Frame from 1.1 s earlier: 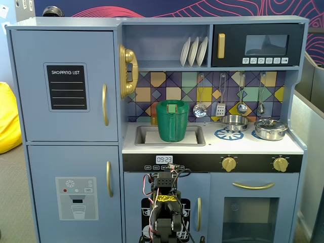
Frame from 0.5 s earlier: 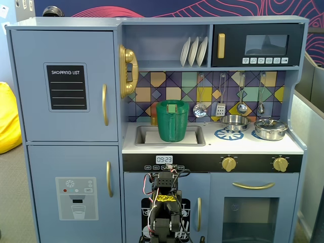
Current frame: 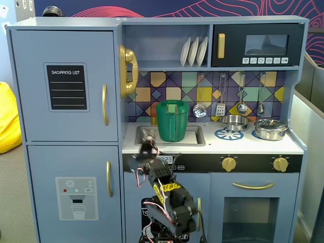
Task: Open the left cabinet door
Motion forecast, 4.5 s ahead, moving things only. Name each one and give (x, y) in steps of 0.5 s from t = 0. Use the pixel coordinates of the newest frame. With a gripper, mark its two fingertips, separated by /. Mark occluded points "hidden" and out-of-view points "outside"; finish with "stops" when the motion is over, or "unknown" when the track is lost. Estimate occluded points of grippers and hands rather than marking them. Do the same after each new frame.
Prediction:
blue cabinet door with shopping list: (67, 87) (67, 87) (65, 88) (64, 90) (62, 92) (60, 92) (58, 93) (43, 98) stops
gripper: (137, 162)/(135, 163) (117, 122)/(111, 124) (112, 108)/(104, 111) (85, 114)/(79, 119) (87, 109)/(82, 113) (125, 103)/(119, 106) (101, 111)/(96, 114) (112, 122)/(107, 124) (168, 200)/(162, 200) (171, 219)/(169, 219)

